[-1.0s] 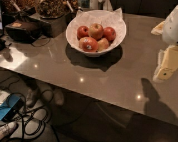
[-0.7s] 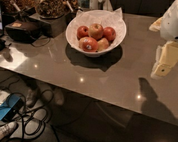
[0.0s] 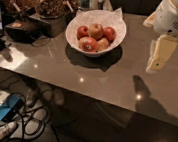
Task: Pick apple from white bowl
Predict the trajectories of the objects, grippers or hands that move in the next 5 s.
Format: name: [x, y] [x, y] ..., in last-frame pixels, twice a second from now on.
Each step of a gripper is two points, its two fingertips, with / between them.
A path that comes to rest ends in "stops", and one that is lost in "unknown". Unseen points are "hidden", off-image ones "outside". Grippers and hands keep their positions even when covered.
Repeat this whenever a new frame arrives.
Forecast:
robot gripper: [149, 72]/[144, 24] [142, 64]/[139, 21] [134, 56]/[133, 18] [127, 49]/[128, 14] [121, 44]/[122, 11] [114, 38]/[116, 7] [112, 37]/[115, 8] [109, 35]/[112, 10] [105, 34]/[108, 11] [103, 33]/[105, 11] [100, 34]/[103, 13]

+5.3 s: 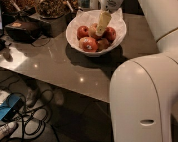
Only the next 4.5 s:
yellow-red apple: [96, 31] [96, 31] [96, 31] [96, 31] [96, 31] [96, 31] [94, 30] [96, 29] [96, 25] [96, 22]
robot gripper: [98, 35]/[101, 14] [97, 36]/[100, 16] [97, 37]/[100, 17] [97, 39]/[100, 19] [98, 40]/[100, 21] [97, 40]/[99, 23] [95, 39]/[97, 24] [96, 38]/[98, 23] [96, 35]/[99, 20] [97, 33]/[99, 17]

